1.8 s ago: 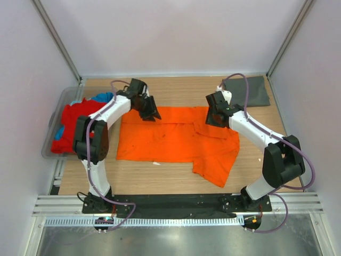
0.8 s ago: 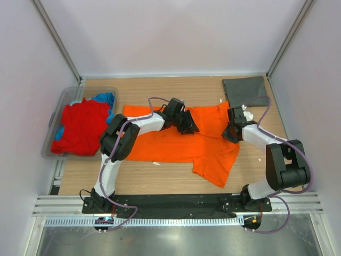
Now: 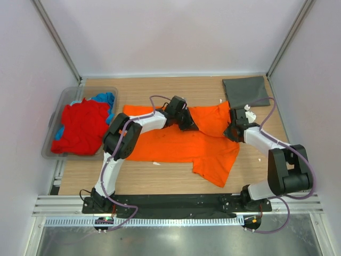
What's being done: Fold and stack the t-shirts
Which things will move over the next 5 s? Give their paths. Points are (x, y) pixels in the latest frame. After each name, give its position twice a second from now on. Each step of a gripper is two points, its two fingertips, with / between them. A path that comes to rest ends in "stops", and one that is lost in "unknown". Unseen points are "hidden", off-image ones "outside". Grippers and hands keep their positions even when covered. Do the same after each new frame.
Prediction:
robot's left gripper: (198, 129)/(198, 129) (195, 131)/(195, 131) (194, 132)/(194, 132) (192, 132)/(192, 132) (189, 134)/(189, 134) (185, 134)/(188, 133) (173, 118)/(177, 116) (156, 113)/(159, 111) (154, 112)/(158, 111) (154, 112)/(157, 110) (151, 112)/(156, 110)
robot's right gripper: (227, 136)/(227, 136) (228, 134)/(228, 134) (227, 140)/(227, 140) (227, 141)/(227, 141) (222, 144)/(222, 144) (221, 144)/(224, 147) (228, 118)/(234, 121) (227, 110)/(232, 112) (233, 108)/(233, 108) (236, 111)/(236, 111) (238, 110)/(239, 110)

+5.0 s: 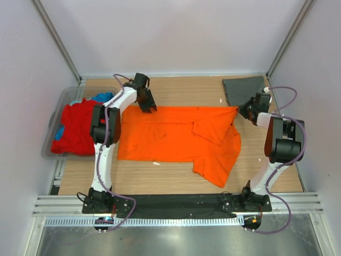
robot's left gripper: (151, 112)/(156, 110) (150, 112)/(154, 110) (161, 105)/(167, 102) (187, 127)/(191, 126) (190, 131)/(195, 130) (193, 131)/(193, 131) (193, 131)/(193, 131) (192, 131)/(192, 131) (192, 131)/(192, 131) (192, 129)/(192, 129) (189, 130)/(189, 130)
robot's right gripper: (238, 110)/(239, 110) (237, 108)/(238, 111) (230, 113)/(234, 117) (220, 133)/(224, 136) (219, 136)/(222, 139) (220, 137)/(220, 137) (220, 135)/(220, 135) (218, 137)/(220, 140) (218, 140)/(220, 143) stops

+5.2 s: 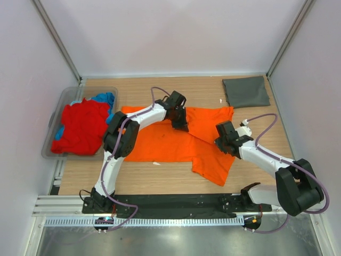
robot's left gripper: (188, 130)/(188, 130) (188, 133)/(188, 133) (181, 133)/(186, 133) (153, 109)/(158, 107) (138, 112)/(143, 111) (135, 112)/(140, 110) (138, 109)/(144, 107) (133, 117)/(139, 113) (123, 131)/(128, 126) (124, 135)/(128, 129) (123, 136)/(127, 130)
robot's right gripper: (218, 143)/(218, 143) (220, 143)/(220, 143) (220, 137)/(224, 141) (225, 117)/(230, 120) (225, 113)/(229, 115) (231, 114)/(231, 114) (235, 114)/(237, 117) (229, 133)/(234, 138) (216, 167)/(220, 172) (222, 181)/(225, 187) (222, 183)/(222, 183)

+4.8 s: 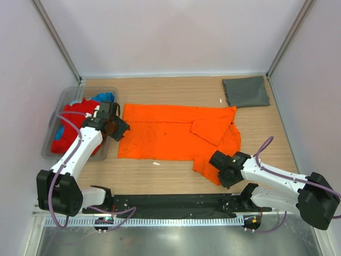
orange t-shirt: (183, 137) (183, 136) (183, 136) (183, 136) (183, 136) (183, 135) (183, 135) (183, 134) (182, 130) (181, 127) (181, 126)
robot's left gripper: (124, 135)/(128, 129) (124, 144)/(127, 138) (118, 151)/(120, 145) (120, 155)/(122, 149) (122, 158)/(123, 152) (121, 157)/(121, 157) (122, 155)/(122, 155) (122, 151)/(122, 151) (123, 140)/(123, 140) (123, 131)/(123, 131) (124, 126)/(124, 126)
robot's right gripper: (222, 183)/(222, 184) (219, 173)/(219, 173) (218, 172)/(218, 172) (219, 171)/(219, 171) (219, 170)/(219, 170) (222, 170)/(222, 170) (225, 169)/(225, 169) (230, 160)/(230, 160) (232, 146)/(232, 146) (238, 129)/(238, 129) (232, 126)/(232, 126)

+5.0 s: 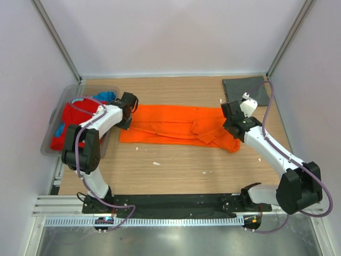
robot's left gripper: (124, 126)/(124, 126) (122, 124)/(122, 124) (123, 130)/(124, 127) (124, 134)/(125, 130) (124, 130)/(124, 127) (124, 132)/(124, 131) (124, 131)/(124, 131) (123, 129)/(123, 129) (123, 126)/(123, 126) stops
robot's right gripper: (232, 126)/(232, 126) (231, 123)/(231, 123) (229, 121)/(229, 121) (226, 121)/(226, 121) (226, 121)/(226, 121) (226, 120)/(226, 120) (226, 120)/(226, 120) (226, 119)/(226, 119) (227, 115)/(227, 115) (227, 115)/(227, 115) (228, 111)/(228, 111)

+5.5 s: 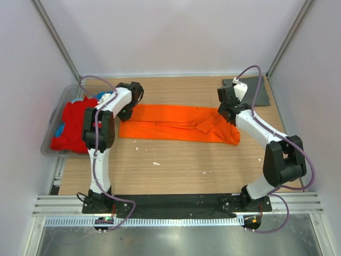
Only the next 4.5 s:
robot's left gripper: (122, 121)/(122, 121) (122, 123)/(122, 123) (120, 120)/(122, 115) (135, 109)/(141, 103) (145, 118)/(151, 115) (147, 126)/(152, 122) (145, 127)/(150, 123) (137, 133)/(143, 130) (132, 139)/(139, 136) (131, 140)/(138, 137)
robot's right gripper: (226, 110)/(226, 110) (227, 111)/(227, 111) (220, 106)/(226, 109) (212, 123)/(218, 128) (209, 123)/(214, 129) (208, 127)/(212, 132) (207, 125)/(209, 129) (212, 130)/(216, 134) (223, 137)/(227, 141) (233, 141)/(237, 145)

